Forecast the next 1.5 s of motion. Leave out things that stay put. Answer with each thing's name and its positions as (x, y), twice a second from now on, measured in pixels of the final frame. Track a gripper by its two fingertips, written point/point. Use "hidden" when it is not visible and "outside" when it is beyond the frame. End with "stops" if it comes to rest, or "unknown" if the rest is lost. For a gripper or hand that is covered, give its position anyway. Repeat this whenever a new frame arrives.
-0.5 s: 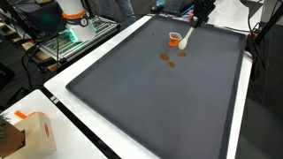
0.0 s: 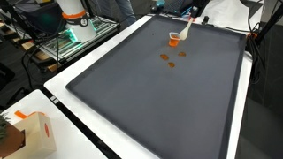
white plastic spoon: (186, 29) (187, 24) (186, 18) (184, 15)
gripper: (193, 17)/(194, 17) (192, 11)/(193, 10) (191, 3)/(192, 3) outside

